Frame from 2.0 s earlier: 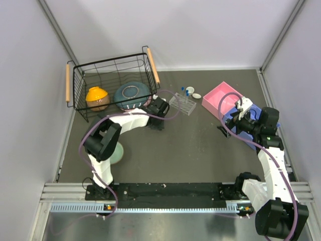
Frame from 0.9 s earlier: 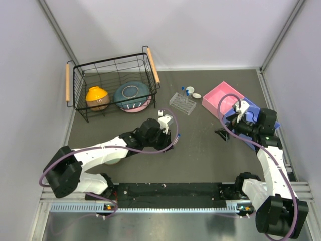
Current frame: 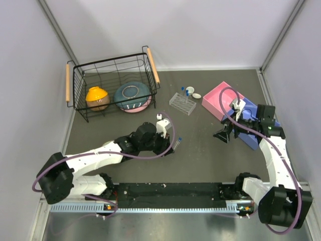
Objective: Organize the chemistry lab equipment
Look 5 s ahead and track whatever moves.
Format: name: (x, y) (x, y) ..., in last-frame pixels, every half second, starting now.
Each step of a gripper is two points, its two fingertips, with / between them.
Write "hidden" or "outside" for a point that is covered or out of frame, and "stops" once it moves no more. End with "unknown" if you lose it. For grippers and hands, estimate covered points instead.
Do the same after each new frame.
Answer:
blue-capped test tube: (177, 145) (178, 145) (177, 146) (178, 146) (178, 147) (181, 145) (182, 143) (182, 142) (184, 142) (186, 127) (188, 116)
robot's left gripper: (173, 150)/(174, 151) (174, 151)/(175, 152) (173, 152)/(174, 153) (173, 152)/(174, 153) (174, 153)/(175, 154) (177, 152)/(178, 153) (178, 150)/(179, 151) (178, 150)/(179, 151) (170, 142)/(179, 150) (151, 139)/(164, 147) (141, 138)/(157, 144)
robot's right gripper: (213, 134)/(221, 123) (201, 142)/(204, 128) (200, 142)/(202, 129) (200, 142)/(202, 128) (195, 138)/(196, 128) (184, 143)/(185, 137) (182, 142)/(182, 141) (182, 142)/(182, 142) (183, 141)/(183, 141) (188, 124)/(188, 123) (190, 108)/(191, 107)

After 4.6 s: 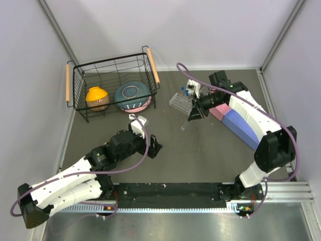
blue-capped test tube: (187, 123) (188, 113) (189, 103) (190, 94) (191, 98) (190, 101) stops
robot's left gripper: (148, 137)/(162, 145) (139, 138)/(155, 143) (137, 137)/(154, 142) (137, 137)/(153, 142) (136, 137)/(153, 141) (137, 137)/(153, 142) (126, 124)/(142, 127) (115, 114)/(133, 117) (111, 122)/(129, 125) (128, 133)/(143, 136) (135, 134)/(149, 136)
robot's right gripper: (188, 120)/(188, 119) (191, 103)/(192, 102) (191, 96)/(192, 95) (190, 95)/(191, 94) (190, 97)/(191, 96) (188, 100)/(194, 94) (204, 92)/(217, 78) (237, 93)/(260, 86) (228, 104)/(247, 97) (197, 85)/(208, 82) (194, 84)/(199, 84)

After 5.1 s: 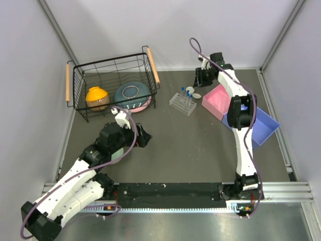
small white crucible cup: (190, 90) (190, 90) (199, 83) (208, 75) (222, 85) (235, 107) (240, 116) (244, 121) (243, 122) (243, 124) (245, 125)
robot's left gripper: (137, 134)/(151, 136) (138, 134)/(152, 136) (137, 134)/(151, 136) (136, 136)/(149, 138) (134, 141)/(148, 143) (134, 142)/(147, 144) stops
robot's right gripper: (193, 87)/(197, 87) (192, 90)/(193, 90) (193, 87)/(193, 87) (203, 72)/(203, 72) (227, 83)/(227, 83) (240, 106)/(240, 106) (245, 115)/(245, 115) (248, 120)/(248, 120) (247, 122)/(247, 122) (246, 122)/(248, 123) (248, 119)/(251, 119)

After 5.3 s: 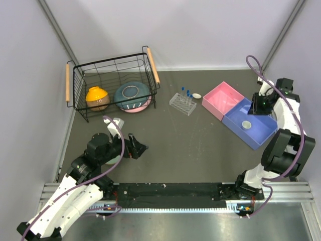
white crucible lid: (197, 96) (197, 96) (197, 96) (197, 96) (197, 96) (197, 96) (197, 96) (197, 96) (198, 96) (198, 92) (201, 86)
robot's left gripper: (134, 143)/(147, 146) (134, 143)/(147, 146) (135, 143)/(148, 146) (138, 141)/(151, 143) stops
robot's right gripper: (249, 113)/(252, 113) (232, 99)/(238, 97) (211, 87)/(216, 83) (197, 86)/(202, 83) (192, 89)/(196, 86) (190, 93)/(195, 90) (193, 97)/(198, 93) (194, 98)/(199, 95) (195, 98)/(196, 97) (196, 96)/(196, 95) (197, 85)/(197, 85)

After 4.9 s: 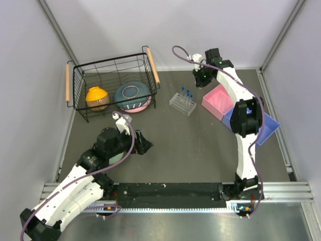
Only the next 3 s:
white crucible lid: (199, 86) (211, 88) (226, 106) (242, 123) (253, 136) stops
robot's left gripper: (139, 141)/(152, 143) (137, 141)/(150, 144) (138, 142)/(150, 146) (138, 143)/(150, 147) (136, 145)/(148, 149) (122, 131)/(138, 134) (99, 119)/(117, 115)
robot's right gripper: (196, 86)/(196, 86) (217, 91)/(217, 91) (250, 125)/(250, 125) (252, 135)/(252, 135) (249, 139)/(252, 138) (251, 123)/(270, 118) (254, 107)/(276, 108)

